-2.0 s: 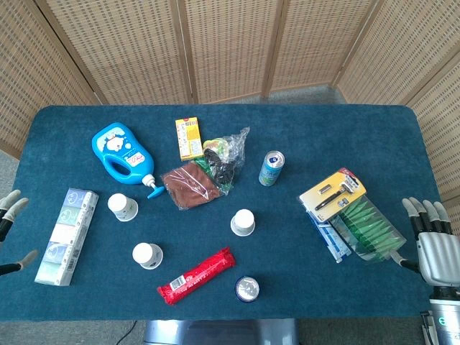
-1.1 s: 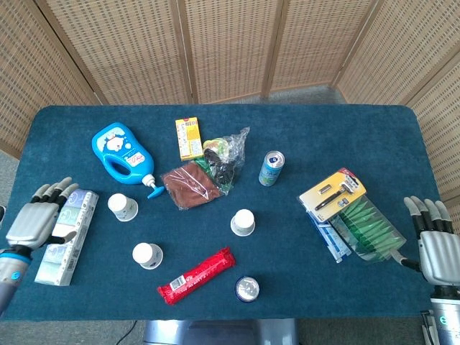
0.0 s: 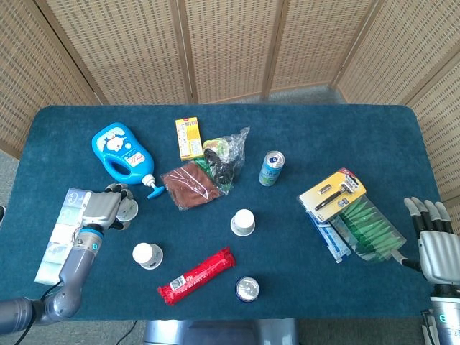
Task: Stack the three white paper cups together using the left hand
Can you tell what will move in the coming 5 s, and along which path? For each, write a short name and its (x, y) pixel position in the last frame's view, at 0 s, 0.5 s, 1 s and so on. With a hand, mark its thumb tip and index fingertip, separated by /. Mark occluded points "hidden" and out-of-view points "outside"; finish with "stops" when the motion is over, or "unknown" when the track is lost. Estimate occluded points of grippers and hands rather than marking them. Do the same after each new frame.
white paper cup: (123, 207) (121, 211) (125, 211) (132, 214) (143, 228) (142, 242) (144, 248) (140, 249) (142, 251) (144, 253) (154, 251)
left robot hand: (128, 224)/(131, 196) (128, 221)/(130, 205) (131, 219)/(133, 205) (134, 222)/(138, 206) (144, 236)/(150, 219) (143, 250)/(150, 234) (145, 256)/(153, 240) (142, 257)/(150, 241) (144, 258)/(151, 243) (146, 260)/(153, 244) (151, 259)/(161, 234)

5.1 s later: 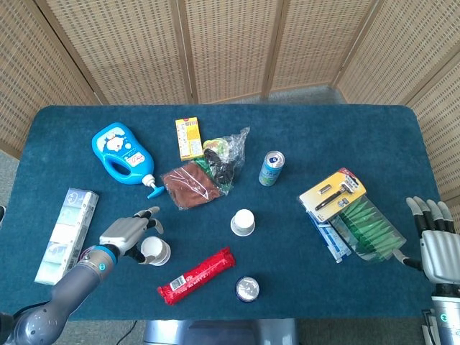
white paper cup: (155, 250) (155, 252) (155, 252) (150, 255) (147, 249) (161, 240) (181, 223) (210, 217) (233, 215) (247, 215) (249, 217)
white paper cup: (156, 252) (156, 252) (156, 252) (151, 256) (147, 250) (162, 241) (182, 224) (211, 218) (234, 216) (248, 217) (250, 218)
left robot hand: (152, 259)/(162, 232) (149, 264)/(161, 236) (153, 270)/(166, 240) (152, 267)/(160, 250) (152, 260)/(156, 247) (160, 249)/(166, 234) (181, 232)/(186, 218) (213, 224)/(218, 211) (238, 220)/(241, 208) (252, 219)/(255, 207) (255, 220)/(258, 209)
right robot hand: (395, 251)/(408, 199) (395, 250)/(409, 199) (395, 250)/(409, 199) (397, 249)/(412, 198) (397, 249)/(412, 198) (395, 250)/(410, 199) (395, 250)/(411, 199) (402, 247)/(419, 197) (408, 245)/(427, 195) (413, 245)/(433, 195) (413, 245)/(433, 196)

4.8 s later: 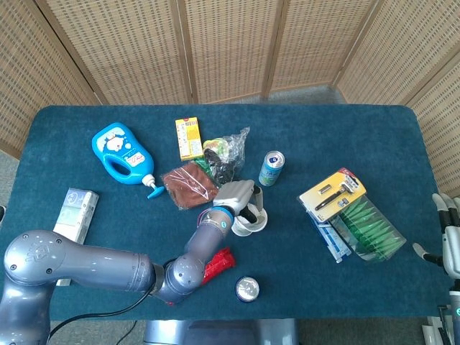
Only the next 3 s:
white paper cup: (252, 217) (245, 216) (247, 220) stops
white paper cup: (253, 218) (246, 218) (247, 221) stops
left robot hand: (257, 221)/(260, 209) (252, 219)/(254, 208) (252, 221)/(254, 208) (257, 215)/(261, 188) (243, 219)/(254, 183) (167, 203)/(179, 160) (83, 220)/(91, 183)
right robot hand: (414, 245)/(434, 196) (413, 245)/(432, 196) (414, 245)/(433, 196) (413, 246)/(433, 197) (411, 246)/(430, 197) (399, 248)/(413, 198) (401, 247)/(416, 197)

